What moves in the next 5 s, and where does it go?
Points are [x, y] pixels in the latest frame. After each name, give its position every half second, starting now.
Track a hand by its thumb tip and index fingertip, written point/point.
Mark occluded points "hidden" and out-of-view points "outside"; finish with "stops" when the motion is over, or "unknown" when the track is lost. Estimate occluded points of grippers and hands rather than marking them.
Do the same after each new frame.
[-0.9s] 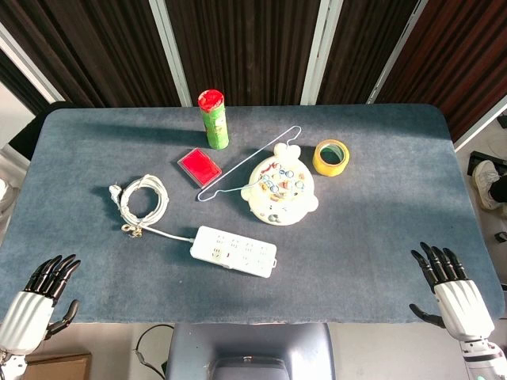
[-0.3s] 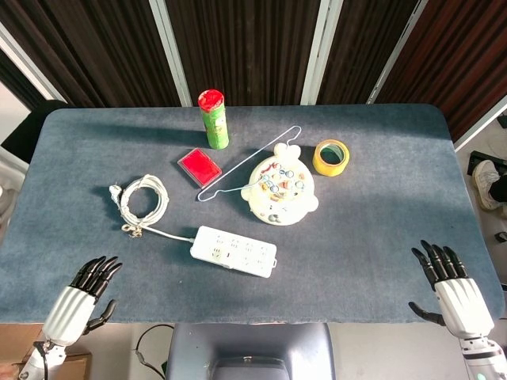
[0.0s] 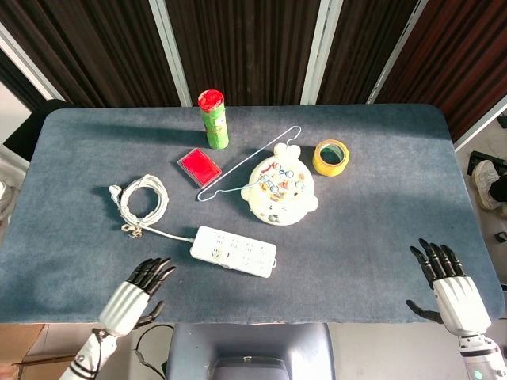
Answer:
small white charger plug: [227, 257] [227, 257] hidden hidden hidden hidden hidden hidden hidden hidden [217, 246]
left robot hand: [163, 302]/[175, 267] [206, 285]/[220, 253] [221, 275]/[236, 245] [229, 269]/[243, 238] [233, 269]/[245, 242] [235, 270]/[244, 248] [236, 271]/[244, 252] [237, 273]/[245, 254] [238, 273]/[245, 255] [237, 271]/[244, 253] [221, 258]/[227, 240]
right robot hand: [407, 301]/[410, 247] [406, 300]/[409, 247] [408, 302]/[412, 247] [409, 302]/[413, 247] [410, 302]/[414, 247] [397, 303]/[395, 250] [346, 291]/[329, 256] [297, 288]/[273, 267] [280, 292]/[256, 272] [278, 290]/[254, 271] [287, 284]/[264, 263]

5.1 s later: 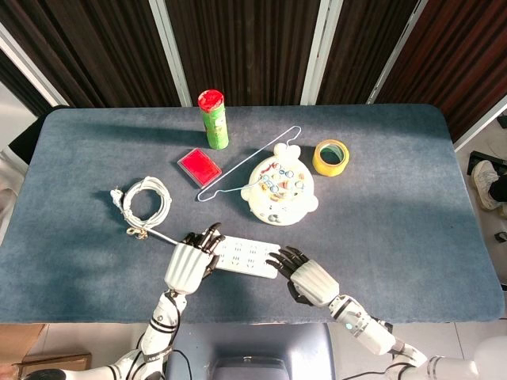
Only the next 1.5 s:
small white charger plug: [217, 246] [145, 238] [139, 252] [145, 244]
left robot hand: [218, 256]/[224, 237] [151, 246]/[151, 226] [145, 260]/[144, 233] [121, 269]/[121, 233]
right robot hand: [289, 283]/[266, 261] [324, 260]/[302, 232] [323, 264]/[302, 235] [358, 274]/[344, 236]

